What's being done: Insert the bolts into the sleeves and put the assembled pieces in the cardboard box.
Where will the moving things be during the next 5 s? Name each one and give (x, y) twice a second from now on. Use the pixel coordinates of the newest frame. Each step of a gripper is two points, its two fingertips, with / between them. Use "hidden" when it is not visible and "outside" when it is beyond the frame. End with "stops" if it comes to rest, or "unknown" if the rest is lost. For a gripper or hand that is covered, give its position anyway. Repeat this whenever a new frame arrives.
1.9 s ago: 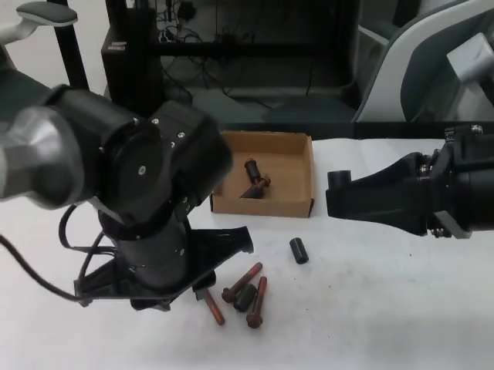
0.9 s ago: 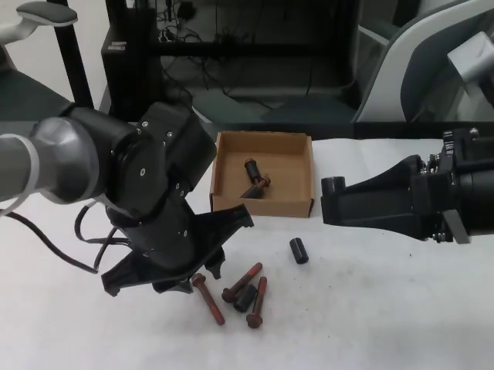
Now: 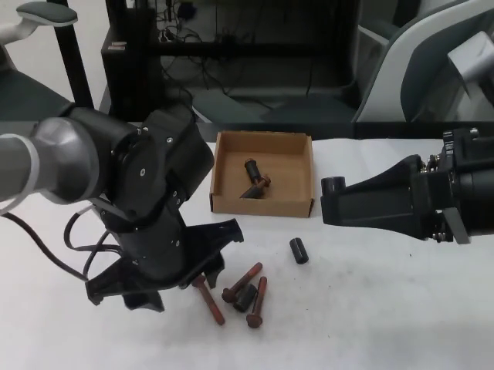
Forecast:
rusty bolt: (208, 298) (208, 298) (208, 298) (208, 298) (208, 298) (208, 298) (207, 299) (200, 297) (182, 283) (144, 240) (151, 198)
black sleeve: (334, 193) (333, 194) (333, 194) (333, 194) (333, 194) (333, 194) (333, 194) (333, 194) (336, 191) (354, 173) (311, 185)
robot's left gripper: (163, 302)/(211, 282) (177, 306)/(209, 286) (186, 298)/(215, 276) (180, 294)/(208, 272) (190, 298)/(220, 279) (183, 300)/(213, 281) (198, 307)/(221, 292) (199, 301)/(206, 296) (180, 280)/(188, 277) (144, 220)/(153, 217) (128, 196)/(139, 195)
robot's right gripper: (329, 207)/(338, 207) (328, 208)/(337, 208) (328, 208)/(337, 208) (328, 208)/(337, 208) (328, 208)/(337, 208) (328, 208)/(337, 208) (328, 208)/(337, 208) (328, 208)/(337, 208) (328, 208)/(337, 208) (340, 194)/(350, 194) (335, 212)/(348, 209)

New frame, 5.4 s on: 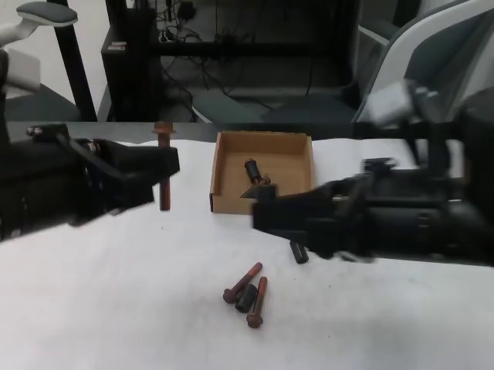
rusty bolt: (164, 166) (184, 153) (203, 141) (209, 137) (211, 136) (208, 132) (212, 134) (212, 135) (212, 135) (211, 133) (216, 144)
black sleeve: (266, 201) (244, 202) (223, 202) (218, 204) (216, 206) (221, 177) (223, 198) (221, 196) (220, 193) (217, 192) (218, 188)
robot's left gripper: (159, 156)/(167, 156) (183, 136)/(188, 136) (206, 139)/(210, 139) (206, 128)/(211, 128) (211, 133)/(215, 133) (211, 130)/(214, 130) (212, 132)/(215, 131) (212, 132)/(215, 131) (212, 132)/(216, 132) (212, 131)/(216, 130) (216, 141)/(219, 140)
robot's right gripper: (260, 216)/(273, 212) (204, 210)/(216, 208) (212, 209)/(222, 207) (210, 219)/(220, 216) (209, 217)/(218, 214) (215, 186)/(224, 184) (216, 211)/(225, 208) (214, 208)/(224, 205) (213, 204)/(222, 201) (211, 201)/(220, 198) (210, 199)/(219, 196)

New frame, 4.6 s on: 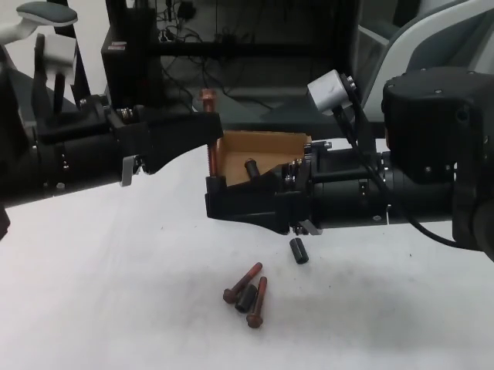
rusty bolt: (211, 133) (217, 146) (217, 146) (220, 164) (231, 191) (251, 201) (267, 203) (268, 177) (271, 164) (279, 179) (272, 183)
black sleeve: (217, 192) (218, 187) (219, 180) (221, 175) (229, 175) (249, 185) (265, 189) (267, 166) (270, 156) (279, 171) (270, 178)
robot's left gripper: (212, 131)/(216, 130) (216, 144)/(219, 143) (215, 142)/(219, 141) (206, 140)/(226, 140) (197, 128)/(220, 125) (68, 112)/(96, 117) outside/(28, 295) outside/(33, 298) outside/(35, 287) stops
robot's right gripper: (211, 201)/(220, 198) (210, 197)/(218, 194) (214, 186)/(224, 184) (216, 184)/(225, 182) (218, 188)/(228, 185) (237, 201)/(249, 198) (264, 211)/(279, 208) (258, 164)/(272, 164) (269, 147)/(281, 149) (275, 172)/(288, 173) (261, 166)/(295, 171)

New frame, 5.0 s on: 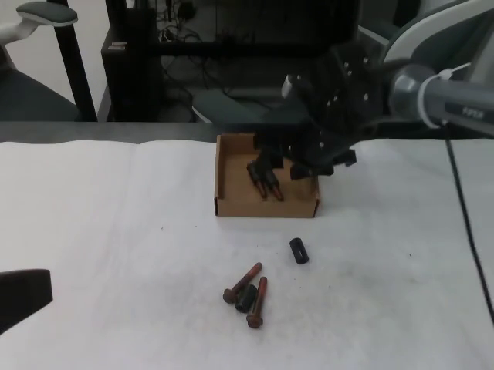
robot's left gripper: outside/(35, 287) outside/(34, 281) (16, 267)/(62, 300) (84, 272)/(132, 309) (178, 287)/(232, 321) (240, 251)/(274, 269) (203, 223)/(249, 252) (195, 260)/(232, 292) (219, 239)/(249, 266) (229, 237)/(249, 261) (222, 258)/(241, 282)
robot's right gripper: (261, 166)/(295, 171) (274, 142)/(316, 139) (341, 231)/(393, 225) (405, 304)/(454, 294) (399, 301)/(447, 291) (381, 314)/(425, 300) (376, 325)/(418, 307) (355, 349)/(397, 329) (350, 345)/(390, 326) (350, 345)/(390, 326) (348, 350)/(388, 329)

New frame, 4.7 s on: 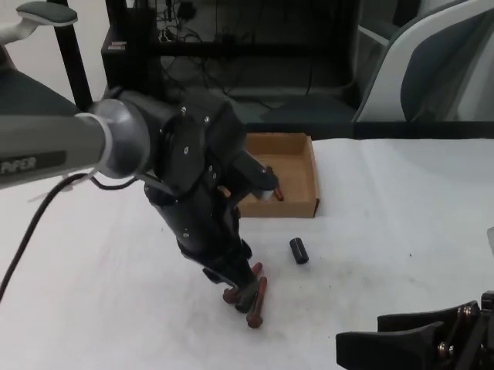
rusty bolt: (242, 283) (242, 283) (243, 283) (243, 283) (242, 281) (237, 281) (222, 274) (227, 284) (210, 301) (219, 292) (226, 294)
black sleeve: (246, 298) (246, 298) (248, 299) (255, 301) stops
rusty bolt: (258, 303) (258, 303) (260, 303) (268, 304) stops
robot's left gripper: (223, 254)/(242, 278) (224, 255)/(243, 279) (227, 269)/(245, 293) (228, 275)/(246, 299) (232, 269)/(250, 292) (238, 276)/(246, 287) (223, 273)/(226, 280) (229, 278)/(225, 286) (216, 294)/(208, 299) (231, 287)/(223, 291) (251, 274)/(213, 293)
robot's right gripper: (349, 349)/(388, 328) (348, 350)/(388, 329) (347, 356)/(385, 334) (347, 356)/(385, 334) (344, 347)/(381, 325) (344, 348)/(381, 325) (344, 348)/(381, 324) outside/(375, 322) outside/(366, 329) stops

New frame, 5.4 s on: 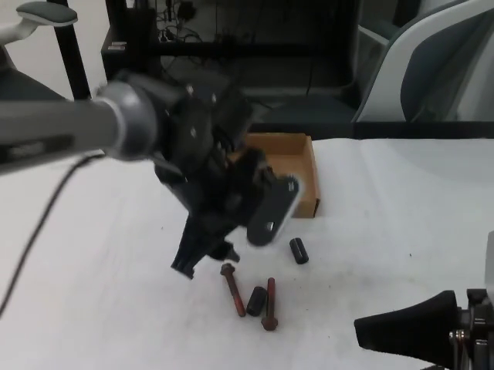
rusty bolt: (233, 290) (233, 290) (233, 290) (233, 290) (233, 290) (237, 288) (238, 288) (235, 289) (232, 289) (221, 279) (204, 252)
robot's left gripper: (259, 221)/(237, 258) (202, 235)/(241, 254) (194, 242)/(237, 225) (210, 269)/(249, 248) (210, 292)/(249, 276) (236, 266)/(258, 256) (225, 275)/(249, 269) (227, 286)/(257, 279) (228, 291)/(237, 289) (217, 285)/(225, 285) (200, 253)/(209, 255)
robot's right gripper: outside/(367, 332) outside/(369, 344) outside/(369, 347) outside/(366, 342) (337, 365)/(366, 336) (337, 364)/(366, 337) (337, 363)/(366, 337) (337, 363)/(366, 337) (337, 363)/(366, 337) (337, 363)/(366, 337) (337, 359)/(367, 333)

